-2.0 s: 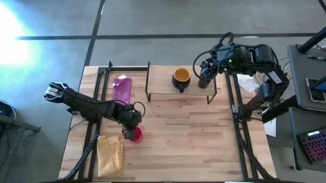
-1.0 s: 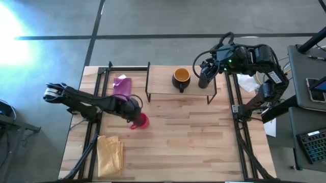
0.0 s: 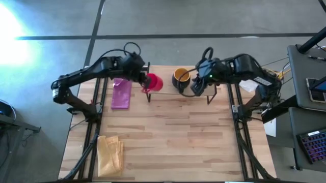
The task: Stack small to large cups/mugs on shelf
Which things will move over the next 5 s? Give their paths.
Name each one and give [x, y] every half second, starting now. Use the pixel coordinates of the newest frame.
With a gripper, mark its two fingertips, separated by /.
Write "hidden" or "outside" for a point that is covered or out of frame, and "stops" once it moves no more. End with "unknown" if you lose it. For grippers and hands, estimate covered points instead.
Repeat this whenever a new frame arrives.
pink mug: [153, 83] [139, 107] [138, 120] [139, 122] [141, 123] [142, 123] stops
robot's left gripper: [146, 77]/[146, 77] [133, 102]/[133, 102] [136, 116]/[136, 116] [135, 118]/[135, 118] [135, 117]/[136, 119] [129, 127]/[131, 129] [138, 132]/[140, 133] [134, 129]/[135, 131] [138, 132]/[140, 134] stops
robot's right gripper: [193, 79]/[197, 75] [198, 76]/[201, 73] [196, 87]/[198, 84] [190, 115]/[191, 113] [180, 130]/[182, 129] [170, 136]/[172, 134] [166, 134]/[168, 133] [165, 132]/[167, 131] stops

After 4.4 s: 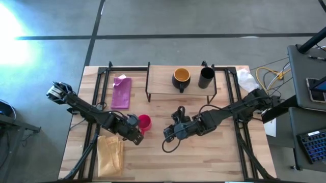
pink mug: [144, 123] [144, 123] [144, 123] [144, 123] [144, 123] [144, 123] [146, 123] [148, 124] [148, 125] [150, 124] [153, 109]
robot's left gripper: [140, 132]/[142, 134] [140, 132]/[141, 135] [137, 132]/[139, 134] [140, 135]/[142, 137] [135, 128]/[137, 129] [133, 120]/[136, 121] [137, 122]/[140, 123] [139, 120]/[141, 120] [141, 121]/[143, 122] [145, 123]/[145, 123] [148, 100]/[148, 100]
robot's right gripper: [165, 130]/[166, 129] [165, 130]/[167, 129] [165, 130]/[167, 129] [165, 130]/[167, 129] [167, 130]/[169, 129] [169, 127]/[171, 126] [169, 127]/[171, 126] [171, 126]/[173, 125] [173, 126]/[175, 125] [181, 122]/[183, 120] [210, 106]/[212, 105]

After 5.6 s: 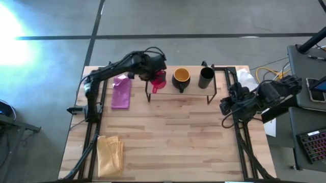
robot's left gripper: [151, 79]/[151, 79] [153, 79]/[153, 79] [152, 77]/[152, 77] [151, 77]/[153, 77] [152, 76]/[154, 76] [153, 73]/[153, 73] [154, 73]/[154, 73] [154, 73]/[155, 73] [153, 72]/[155, 73] [152, 69]/[156, 71] [176, 71]/[178, 76]
robot's right gripper: [221, 101]/[222, 100] [222, 101]/[224, 100] [222, 102]/[224, 100] [222, 102]/[223, 101] [222, 102]/[224, 101] [222, 103]/[224, 102] [222, 103]/[224, 102] [222, 103]/[224, 102] [222, 104]/[224, 103] [222, 104]/[224, 103] [210, 104]/[210, 102]

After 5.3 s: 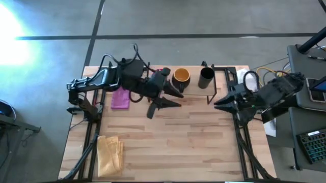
robot's left gripper: [181, 95]/[179, 102] [188, 104]/[184, 110] [154, 85]/[152, 91] [142, 102]/[139, 108] [140, 108]/[137, 112] [138, 111]/[135, 115] [136, 110]/[133, 113] [136, 109]/[135, 111] [137, 110]/[136, 112] [138, 112]/[137, 114] [137, 114]/[138, 116]
robot's right gripper: [214, 106]/[214, 104] [223, 123]/[220, 120] [237, 109]/[234, 107] [239, 109]/[237, 107] [230, 115]/[228, 113] [220, 122]/[219, 120] [218, 126]/[217, 124] [215, 125]/[213, 123] [210, 123]/[210, 121] stops

